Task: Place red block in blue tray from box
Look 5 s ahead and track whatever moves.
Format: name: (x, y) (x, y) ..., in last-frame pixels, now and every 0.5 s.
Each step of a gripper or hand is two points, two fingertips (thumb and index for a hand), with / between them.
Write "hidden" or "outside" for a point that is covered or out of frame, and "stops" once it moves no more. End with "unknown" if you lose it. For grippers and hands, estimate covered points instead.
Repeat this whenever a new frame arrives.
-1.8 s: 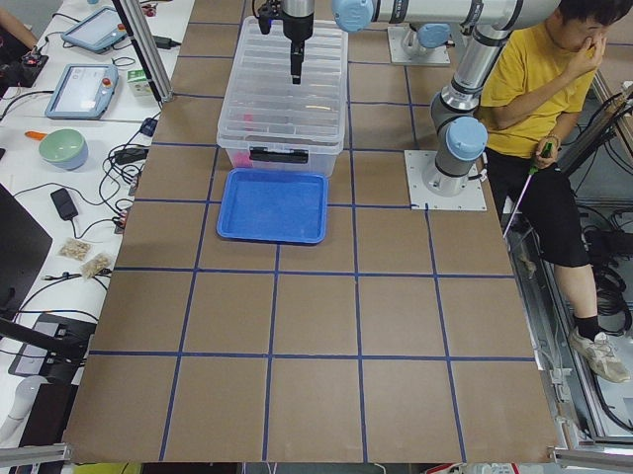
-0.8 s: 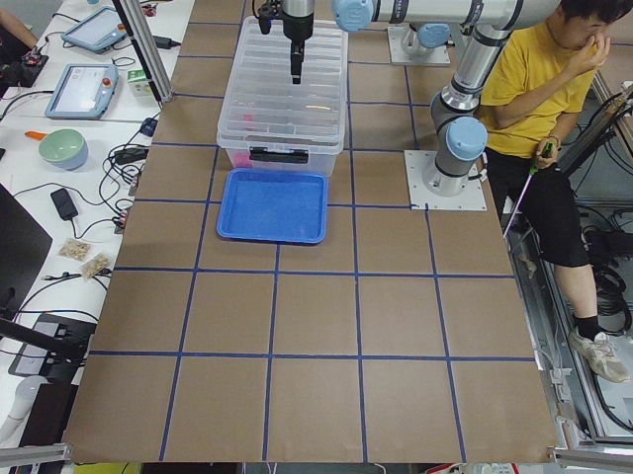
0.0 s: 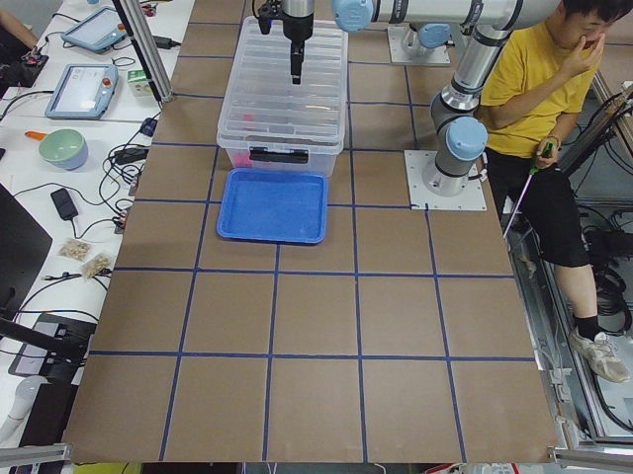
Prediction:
clear plastic box lid: (286, 81) (286, 81) (286, 81) (286, 76) (287, 68) (288, 59) (289, 52) (289, 47) (289, 43) stops
green-handled reacher stick: (524, 192) (524, 192) (524, 192) (524, 192) (524, 192) (524, 192) (524, 193) (522, 203) (520, 213) (523, 220) (560, 214)
hand on the left: (584, 38)/(602, 36) (588, 41)/(602, 38) (591, 45)/(602, 41) (591, 45)/(601, 41) (586, 41)/(601, 39) (587, 51)/(598, 47) (585, 68)/(591, 63) (567, 107)/(571, 110) (548, 146)/(550, 156) (531, 180)/(531, 196) (522, 176)/(521, 189)
hand on the right: (539, 153)/(542, 164) (539, 153)/(542, 164) (539, 153)/(542, 164) (539, 153)/(542, 164) (539, 153)/(542, 164) (539, 153)/(542, 164) (539, 154)/(542, 165) (536, 159)/(540, 175) (533, 164)/(538, 184) (532, 167)/(537, 190) (536, 163)/(541, 176)
robot's right gripper: (300, 11)/outside (295, 20)/(297, 6) (295, 25)/(296, 12) (295, 25)/(296, 11) (293, 18)/(295, 5) (292, 11)/outside (292, 7)/outside (293, 2)/outside outside stops

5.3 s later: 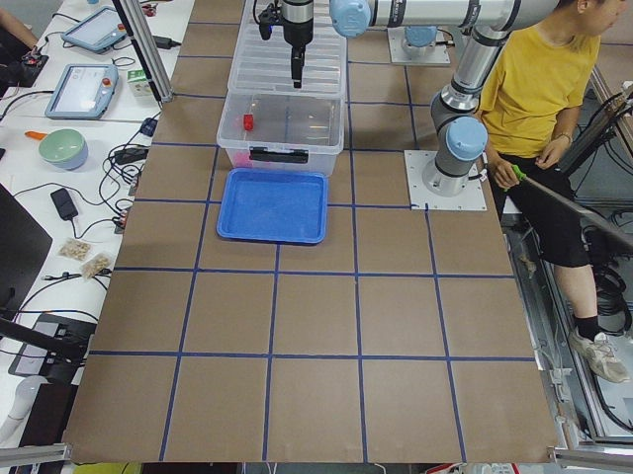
green-handled reacher stick: (580, 210) (622, 145) hidden hidden hidden (627, 169) (625, 168) (624, 168) (624, 168) stops
hand on the left: (517, 174)/(516, 185) (603, 139)/(598, 150) outside outside outside outside outside outside outside outside outside
hand on the right: (538, 161)/(543, 168) (559, 126)/(562, 134) outside outside outside outside outside (621, 67)/(629, 73) stops
robot's left gripper: (298, 88)/(301, 68) (300, 111)/(303, 91) (301, 129)/(307, 111) (299, 136)/(305, 117) (299, 145)/(305, 126) (299, 150)/(305, 131) (300, 152)/(305, 133) (301, 155)/(305, 136) (303, 158)/(304, 139) (303, 159)/(303, 142) (302, 156)/(302, 148)

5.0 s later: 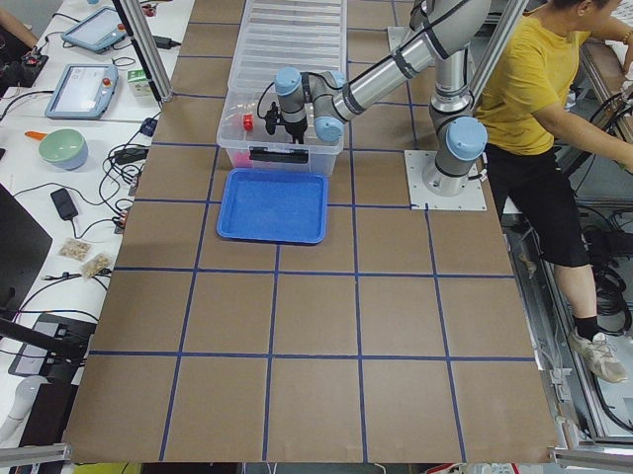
red block: hidden hidden (282, 138) (276, 120) (271, 126) (266, 169) (266, 189) (269, 201) (272, 213) stops
robot's left gripper: (302, 156)/(302, 148) (299, 154)/(299, 147) (293, 147)/(293, 140) (291, 123)/(291, 116) (281, 133)/(282, 125) (279, 180)/(281, 171) (277, 209)/(279, 201) (280, 216)/(281, 208) (275, 218)/(279, 199) (273, 174)/(277, 150) (280, 97)/(284, 76)

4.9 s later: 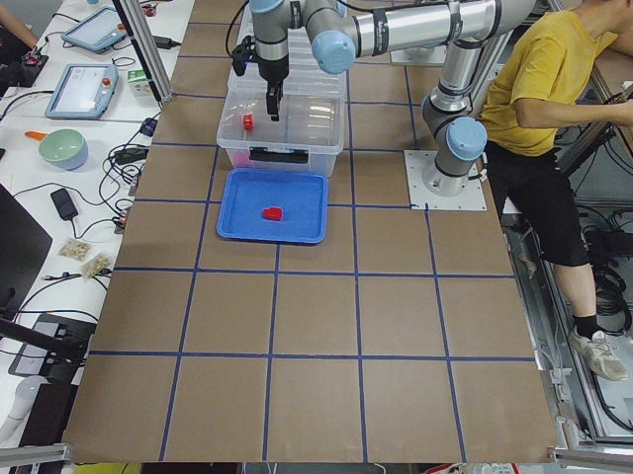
clear plastic box lid: (290, 39) (290, 39) (290, 39) (290, 39) (290, 41) (289, 46) (288, 55) (287, 63) (287, 71) (286, 75) (286, 79)
robot's left gripper: (277, 116)/(280, 94) (288, 78)/(293, 60) (287, 79)/(291, 60) (293, 84)/(293, 63) stops
robot's right gripper: outside outside outside outside outside outside (302, 7)/outside (301, 13)/(302, 1) (301, 19)/(302, 7) (302, 23)/(302, 10) (302, 25)/(302, 12)

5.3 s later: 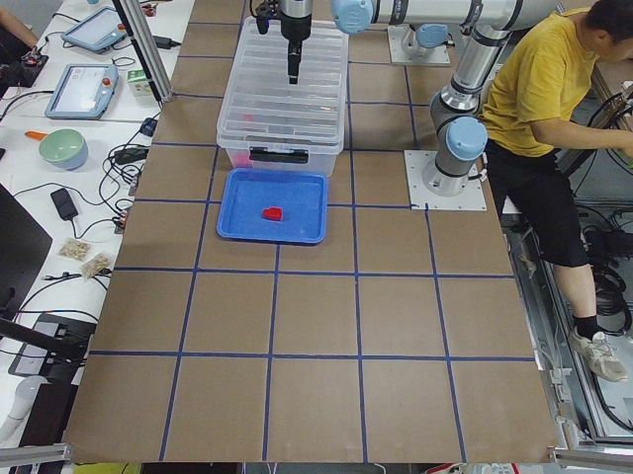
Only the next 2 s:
green-handled reacher stick: hidden hidden (626, 126) (613, 152) (558, 253)
hand on the left: outside outside (597, 115)/(594, 126) (585, 124)/(581, 136) (561, 165)/(550, 176)
hand on the right: outside outside outside (568, 118)/(573, 124) (593, 62)/(598, 72)
robot's right gripper: (302, 25)/(302, 12) (299, 10)/outside outside outside outside

